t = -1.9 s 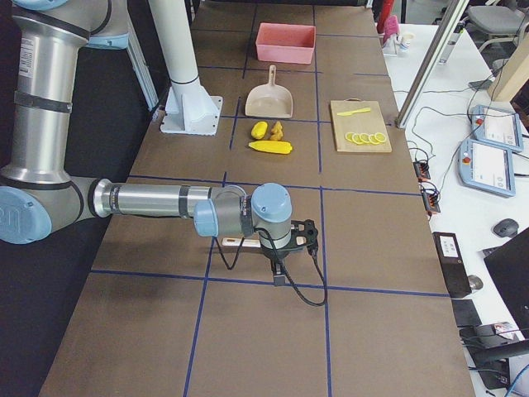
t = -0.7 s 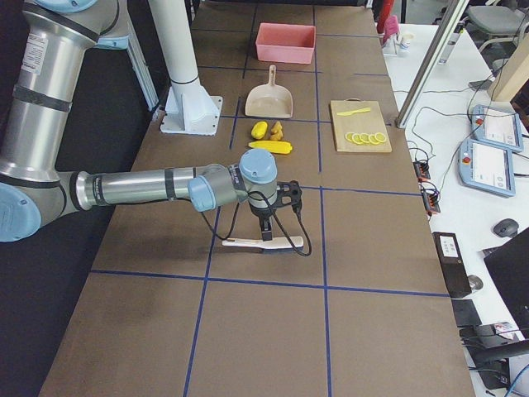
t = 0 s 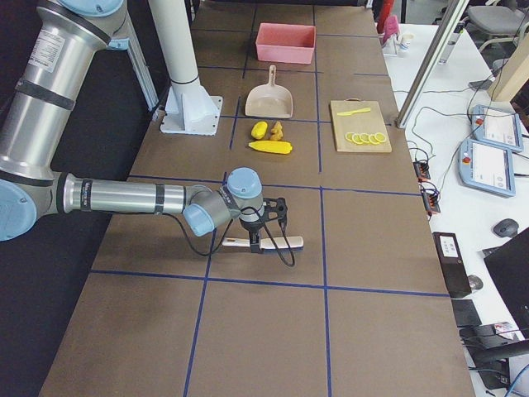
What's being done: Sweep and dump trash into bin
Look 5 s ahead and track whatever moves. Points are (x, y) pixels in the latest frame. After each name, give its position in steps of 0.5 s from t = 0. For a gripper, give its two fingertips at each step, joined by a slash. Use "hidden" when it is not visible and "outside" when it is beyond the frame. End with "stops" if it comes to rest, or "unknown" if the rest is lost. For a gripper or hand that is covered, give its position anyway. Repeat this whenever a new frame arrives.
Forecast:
robot's left gripper: outside outside outside outside outside/(293, 0) outside outside/(303, 2) (318, 12)/(306, 17) (309, 35)/(294, 37) (294, 56)/(278, 55) (285, 70)/(269, 69)
robot's right gripper: (257, 225)/(258, 249) (251, 230)/(252, 253) (246, 236)/(248, 256) (248, 244)/(249, 250) (253, 242)/(254, 248) stops

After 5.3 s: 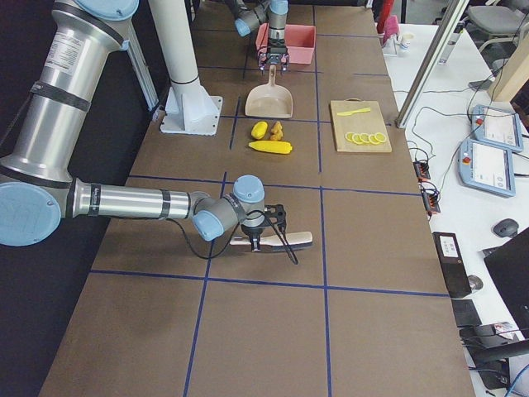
beige hand brush: (275, 241) (275, 241) (275, 241) (275, 241) (275, 241) (275, 240) (275, 240) (275, 239) (273, 222) (269, 200) (264, 176)
beige dustpan: (269, 98) (269, 98) (269, 98) (270, 98) (274, 96) (277, 96) (280, 98) stops
robot's left gripper: (280, 78)/(263, 77) (273, 85)/(257, 85) (272, 89)/(256, 89) (272, 88)/(261, 89) (276, 85)/(270, 85) (280, 83)/(275, 83) (284, 85)/(278, 85) stops
robot's right gripper: (256, 242)/(257, 248) (256, 242)/(257, 248) (256, 242)/(257, 248) (256, 242)/(257, 248) (256, 242)/(256, 248) (256, 242)/(257, 248) (256, 241)/(257, 247) (256, 240)/(257, 246) (257, 226)/(257, 232) (249, 191)/(248, 196) (242, 168)/(241, 173)

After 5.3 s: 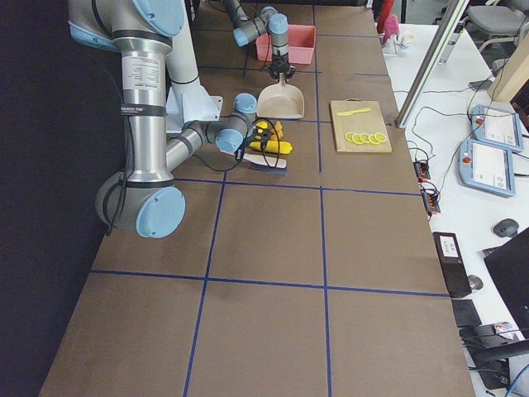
beige hand brush: (261, 162) (256, 149) (259, 138) (260, 130) (260, 126) (260, 122) (262, 118) (263, 115) (265, 112) (267, 110) (268, 107)
yellow corn cob: (271, 146) (271, 143) (272, 134) (273, 127) (273, 122) (275, 118) (278, 113) (279, 110) (280, 108) (281, 105) (282, 103)
yellow toy potato: (260, 130) (260, 130) (258, 124) (258, 119) (259, 115) (261, 110) (263, 105) (265, 102) (266, 100) (267, 98) (268, 96)
tan ginger root: (276, 131) (278, 130) (280, 123) (282, 118) (285, 115) (286, 112) (286, 109) (286, 106) (286, 103) (286, 100) (286, 98)
robot's right gripper: (240, 156)/(239, 161) (236, 145)/(235, 149) (241, 135)/(240, 139) (244, 129)/(243, 133) (243, 124)/(242, 128) (244, 119)/(243, 123) (246, 115)/(245, 119) (247, 111)/(246, 115) (250, 107)/(249, 111) stops

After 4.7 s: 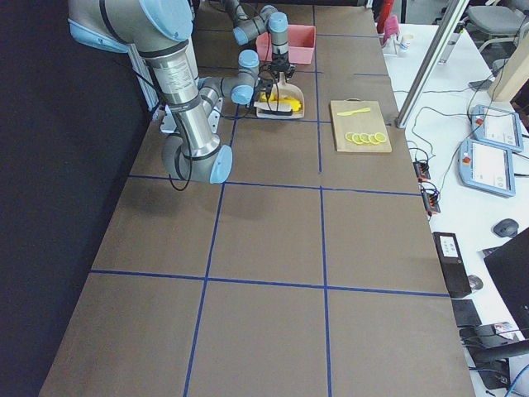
beige hand brush: (268, 108) (267, 105) (267, 104) (266, 106) (266, 108) (266, 112) (267, 119) (266, 122) (266, 124) stops
beige dustpan: (281, 99) (281, 99) (281, 99) (281, 99) (281, 99) (281, 99) (284, 94) (291, 78) (298, 62) (299, 43) (297, 26)
yellow corn cob: (282, 104) (282, 103) (282, 102) (282, 102) (282, 102) (282, 102) (285, 99) (292, 83) (298, 67) (299, 49) (298, 32)
yellow toy potato: (268, 97) (268, 95) (268, 95) (268, 96) (267, 97) (267, 98) (270, 96) (276, 79) (283, 62) (284, 43) (283, 26)
tan ginger root: (286, 99) (286, 98) (285, 97) (286, 97) (286, 97) (287, 97) (289, 93) (295, 78) (300, 63) (300, 44) (299, 28)
robot's left gripper: (285, 86)/(279, 86) (285, 86)/(279, 86) (284, 86)/(279, 86) (285, 86)/(279, 86) (285, 86)/(279, 86) (285, 86)/(279, 86) (288, 83)/(282, 83) (294, 72)/(288, 73) (296, 55)/(290, 56) (297, 35)/(292, 35) (297, 18)/(291, 18)
robot's right gripper: (252, 105)/(251, 110) (252, 102)/(251, 106) (251, 100)/(250, 105) (249, 102)/(249, 106) (248, 103)/(247, 107) (248, 110)/(248, 114) (249, 120)/(249, 124) (248, 123)/(248, 127) (247, 124)/(247, 128) stops

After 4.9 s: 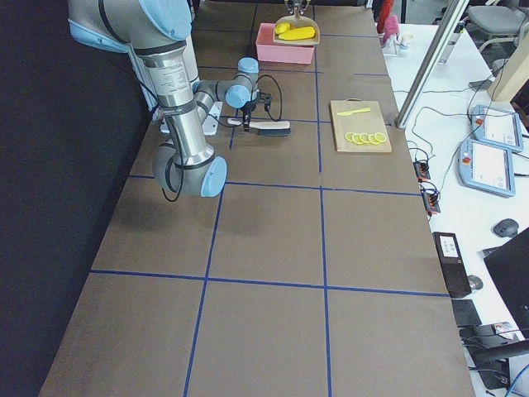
beige dustpan: (297, 28) (297, 21) (297, 15) (297, 13) stops
yellow corn cob: (298, 34) (298, 26) (299, 19) (301, 23) (304, 31) (306, 38) (302, 45) (298, 48) stops
yellow toy potato: (283, 28) (284, 22) (286, 15) (285, 14) (284, 14) (282, 14) (282, 14) (283, 13) (284, 13) (283, 18) (278, 33)
tan ginger root: (298, 30) (299, 23) (299, 16) (299, 13) (298, 13) (298, 12) (296, 14) hidden hidden hidden hidden
robot's left gripper: (298, 21)/(292, 21) (298, 13)/(292, 12) (300, 10)/(295, 10) (303, 5)/(298, 5) (303, 2)/(297, 2) outside outside outside outside stops

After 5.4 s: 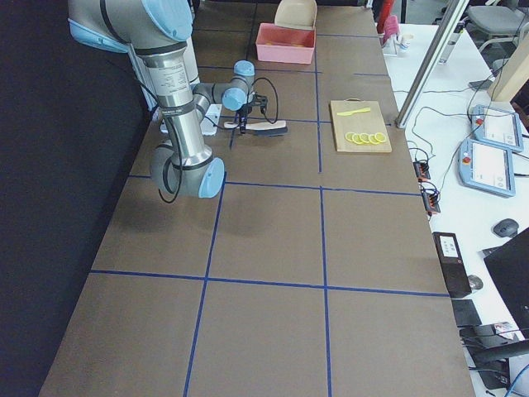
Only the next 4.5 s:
beige dustpan: (296, 11) (295, 13) (296, 19) (298, 27) (296, 42) (290, 60) (283, 79) (277, 92) (276, 94) (275, 97)
robot's left gripper: outside (300, 3)/(295, 2) (300, 3)/(295, 3) (300, 14)/(294, 15) (293, 35)/(288, 36) (286, 52)/(280, 53) (279, 72)/(273, 73) (276, 82)/(270, 82) (278, 84)/(272, 84) (280, 84)/(270, 84)

